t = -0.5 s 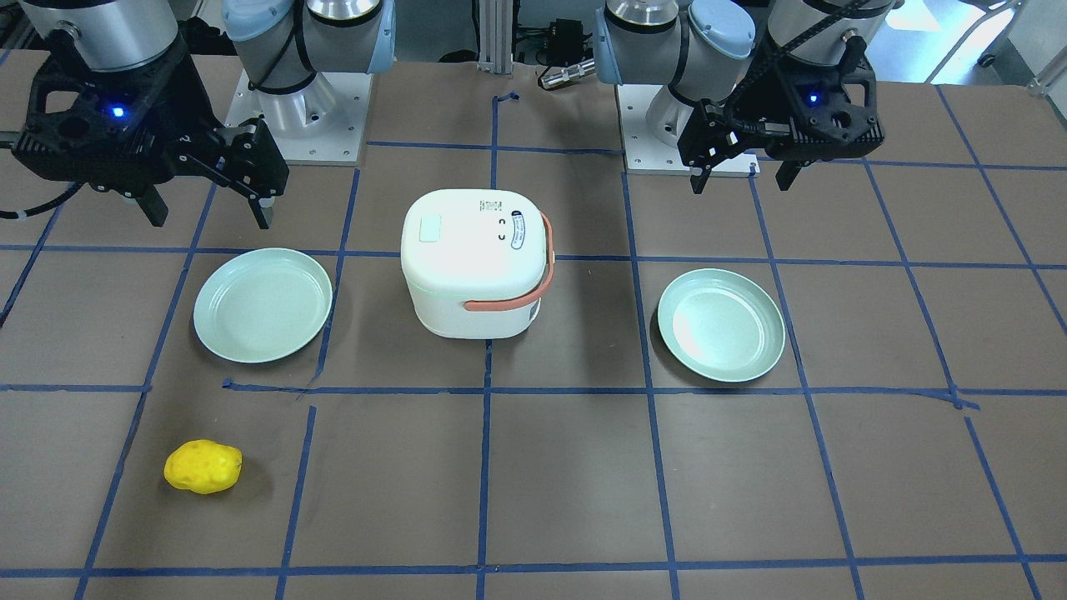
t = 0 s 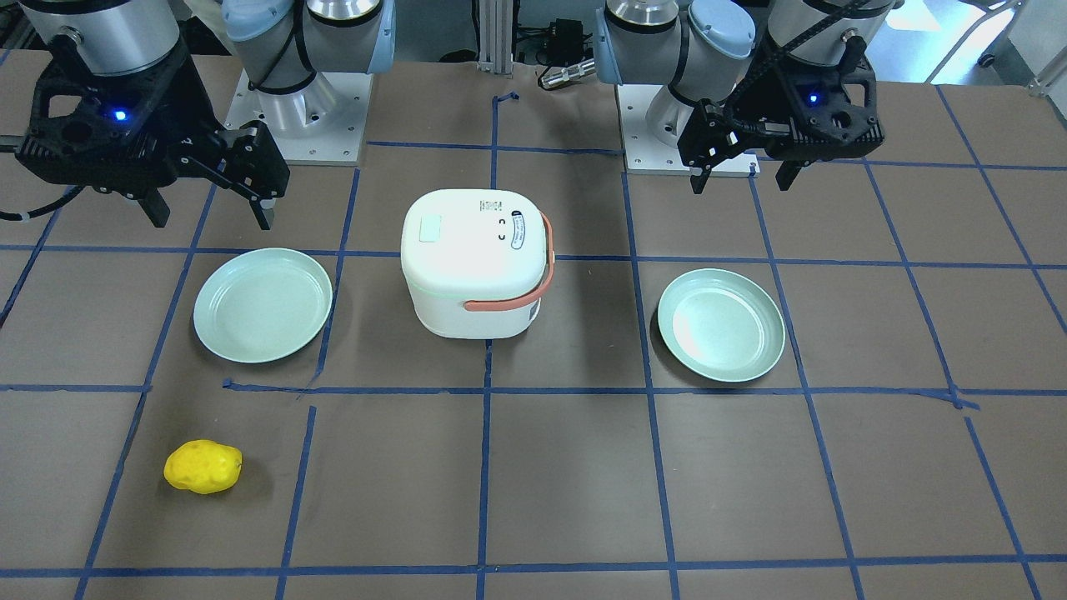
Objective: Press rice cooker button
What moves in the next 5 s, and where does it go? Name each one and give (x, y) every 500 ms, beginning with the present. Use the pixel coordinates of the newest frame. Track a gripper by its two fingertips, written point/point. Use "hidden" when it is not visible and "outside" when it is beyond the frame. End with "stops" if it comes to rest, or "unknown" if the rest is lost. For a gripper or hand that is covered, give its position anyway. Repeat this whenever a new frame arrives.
white rice cooker lid: (475, 238) (475, 238) (475, 238) (475, 238) (475, 238) (475, 238) (475, 238) (475, 238) (475, 238) (475, 238) (496, 223)
robot's right gripper: (264, 223)/(167, 220) (265, 224)/(169, 221) (267, 224)/(170, 221) (270, 224)/(178, 222) (299, 231)/(259, 231) (354, 222)/(354, 222) (398, 219)/(398, 219) (424, 226)/(424, 226) (427, 228)/(427, 228) (428, 230)/(428, 230) (425, 234)/(412, 232)

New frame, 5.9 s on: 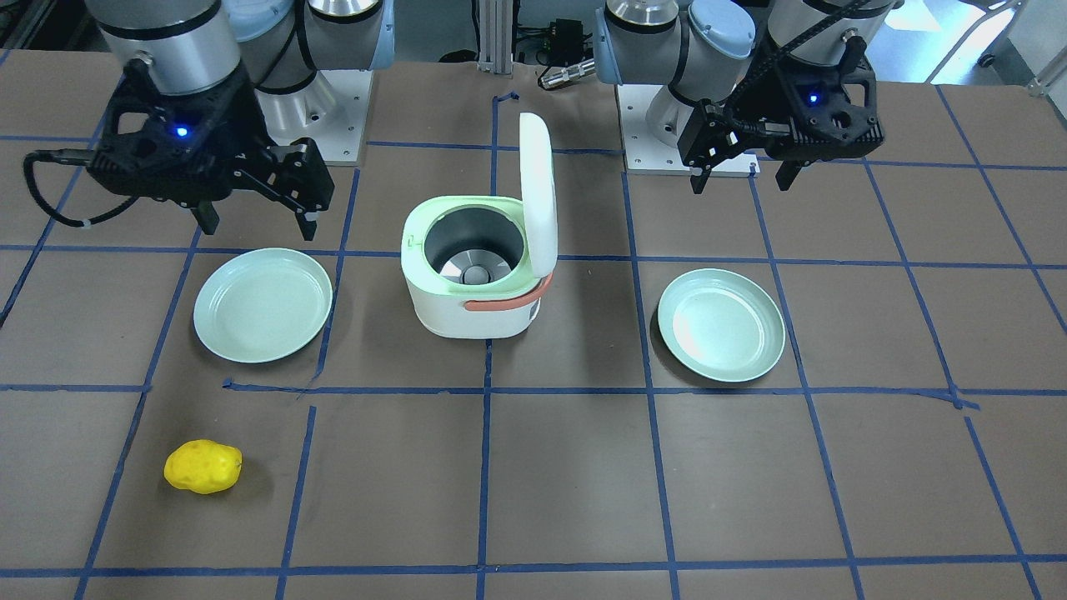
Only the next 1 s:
robot's right gripper: (303, 235)/(212, 228) (280, 235)/(187, 227) (281, 234)/(188, 225)

